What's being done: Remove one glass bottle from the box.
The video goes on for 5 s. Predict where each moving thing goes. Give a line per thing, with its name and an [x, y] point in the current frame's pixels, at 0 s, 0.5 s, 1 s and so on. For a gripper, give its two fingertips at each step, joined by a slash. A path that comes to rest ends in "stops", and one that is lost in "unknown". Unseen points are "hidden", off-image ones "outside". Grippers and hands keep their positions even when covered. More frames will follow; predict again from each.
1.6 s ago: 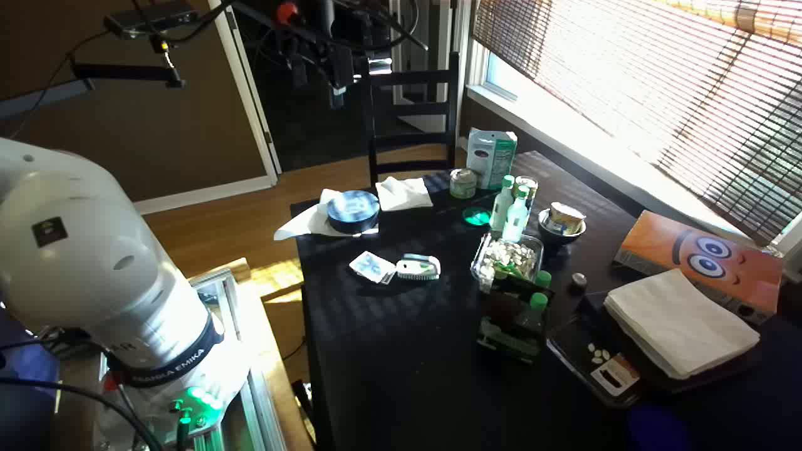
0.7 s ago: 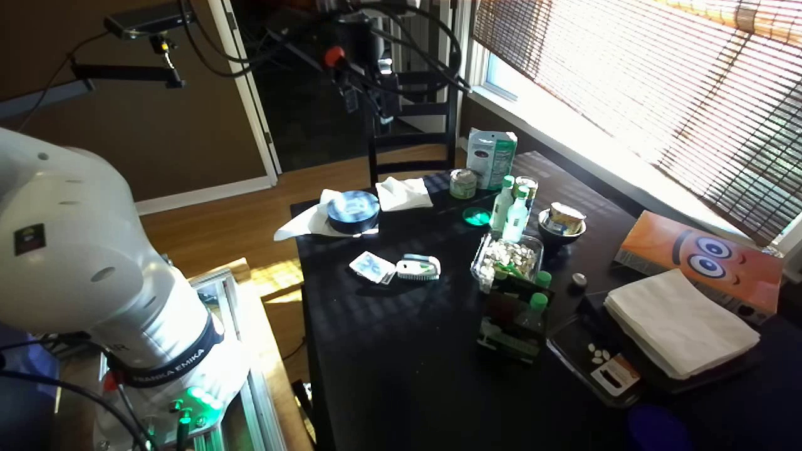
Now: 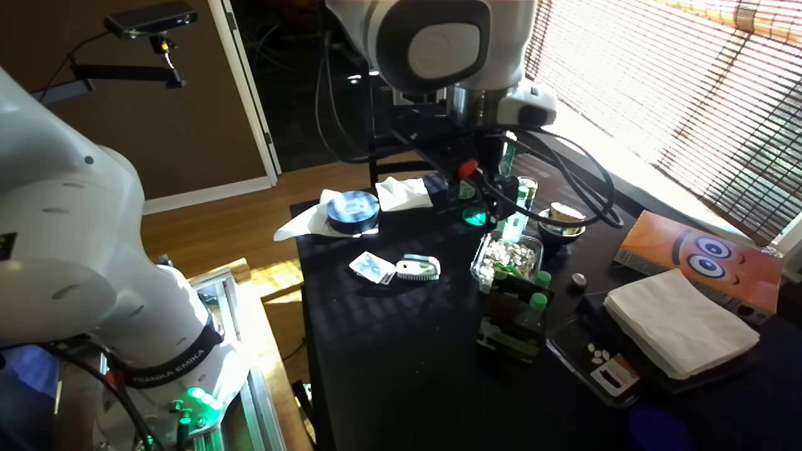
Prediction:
gripper: [490, 228]/[456, 200] [507, 235]/[472, 206] [542, 265]/[501, 236] [559, 276]/[515, 250] [562, 279]/[517, 255] [551, 281]/[508, 261] [555, 294]/[518, 276] [558, 296]/[539, 286] [562, 292]/[545, 285] [577, 301]/[537, 281] [574, 304]/[540, 287]

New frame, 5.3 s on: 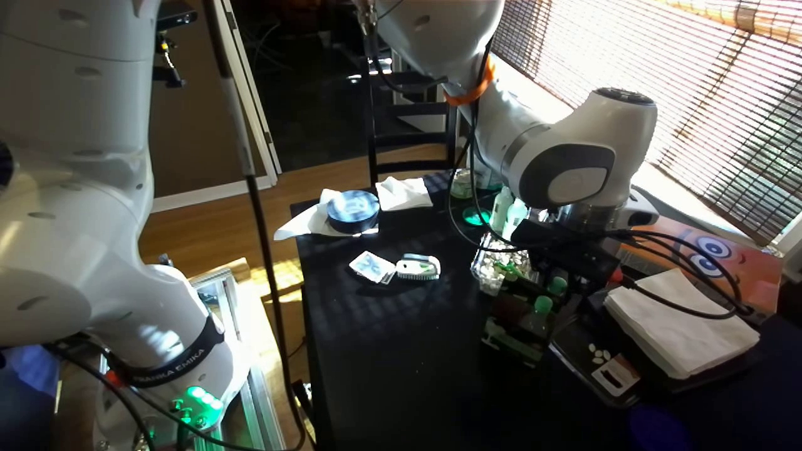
glass bottle with green cap: [540, 317] [545, 306] [533, 261] [521, 213] [508, 167] [492, 134] [484, 116] [484, 133] [484, 161] [496, 170] [506, 175]
gripper: [566, 302]/[546, 291] [565, 290]/[550, 282] [594, 220]/[576, 214] [528, 145]/[513, 140] [530, 150]/[515, 145] [508, 102]/[495, 102] [497, 98]/[485, 99] [496, 109]/[485, 111] [488, 143]/[478, 145] [507, 154]/[497, 157] [514, 164]/[504, 166]

